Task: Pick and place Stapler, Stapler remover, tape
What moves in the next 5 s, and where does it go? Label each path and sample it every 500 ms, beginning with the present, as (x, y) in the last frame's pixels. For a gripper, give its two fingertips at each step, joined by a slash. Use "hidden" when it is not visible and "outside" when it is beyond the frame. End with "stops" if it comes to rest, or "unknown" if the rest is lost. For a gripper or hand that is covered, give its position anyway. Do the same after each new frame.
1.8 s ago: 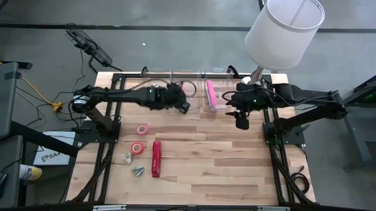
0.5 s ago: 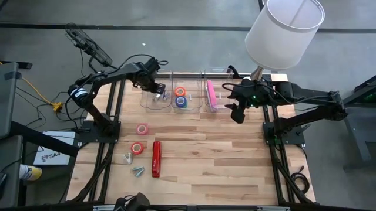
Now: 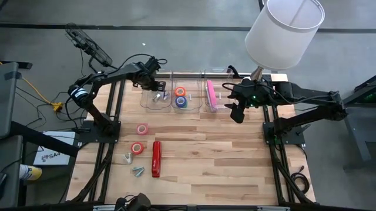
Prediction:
robot's left gripper: (153, 89)/(156, 89) (153, 90)/(159, 90) (152, 85)/(158, 86) (146, 87)/(152, 90) (145, 98)/(150, 103) (144, 111)/(148, 116) (143, 121)/(147, 127) (142, 128)/(147, 133) (141, 130)/(146, 135) stops

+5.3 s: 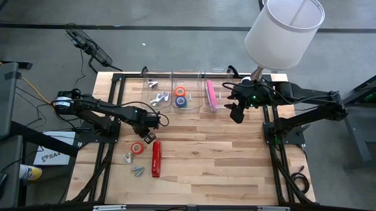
robot's left gripper: (144, 133)/(145, 134) (144, 133)/(145, 134) (145, 133)/(146, 134) (152, 130)/(153, 131) (169, 122)/(170, 123) (180, 99)/(181, 99) (186, 89)/(187, 89) stops
robot's right gripper: (224, 106)/(227, 99) (224, 106)/(227, 99) (224, 106)/(227, 99) (225, 106)/(227, 99) (225, 106)/(227, 99) (225, 102)/(228, 95) (226, 93)/(230, 86) (224, 96)/(228, 90) (221, 97)/(226, 92) stops

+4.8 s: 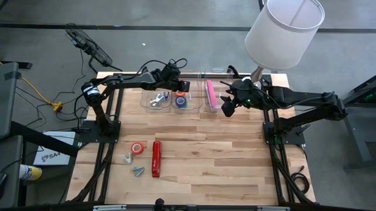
robot's left gripper: (186, 87)/(187, 87) (185, 87)/(188, 87) (185, 87)/(190, 87) (182, 80)/(187, 81) (174, 78)/(179, 81) (162, 81)/(167, 85) (154, 85)/(158, 89) (150, 87)/(154, 92) (146, 88)/(151, 93) (144, 91)/(149, 96) (143, 93)/(147, 99)

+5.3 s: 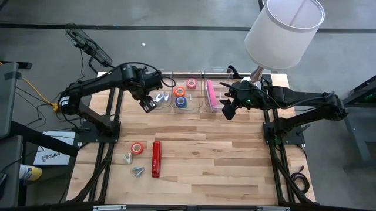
robot's left gripper: (142, 95)/(146, 100) (142, 97)/(147, 102) (142, 100)/(148, 104) (144, 106)/(150, 110) (144, 114)/(151, 117) (137, 127)/(145, 129) (139, 148)/(146, 148) stops
robot's right gripper: (220, 101)/(224, 95) (220, 101)/(224, 95) (220, 101)/(224, 95) (220, 101)/(224, 95) (220, 103)/(224, 96) (220, 106)/(222, 98) (220, 107)/(222, 100) stops

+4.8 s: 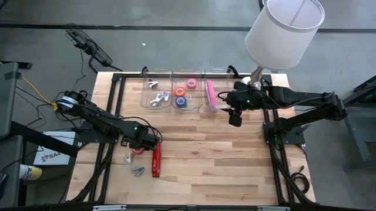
red tape roll: (137, 149) (139, 149) (141, 148) (146, 144) (158, 130) (168, 119) hidden hidden (186, 87) (189, 85) (191, 88)
robot's left gripper: (140, 147)/(146, 148) (141, 150)/(147, 150) (144, 151)/(145, 151) (151, 145)/(152, 146) (166, 132)/(167, 132) (179, 110)/(180, 110) (183, 95)/(184, 95) (186, 89)/(187, 88) (193, 84)/(194, 84) (190, 85)/(191, 85) (187, 87)/(188, 88)

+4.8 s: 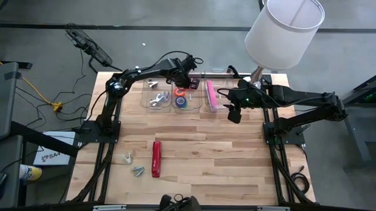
red tape roll: (190, 86) (191, 91) (192, 97) (192, 107) stops
robot's left gripper: (186, 87)/(187, 87) (188, 89)/(189, 90) (188, 89)/(190, 92) (183, 87)/(186, 91) (169, 88)/(173, 92) (159, 95)/(163, 100) (143, 121)/(147, 125) (129, 137)/(134, 140) (122, 146)/(129, 148) (116, 155)/(128, 155) (121, 161)/(133, 161)

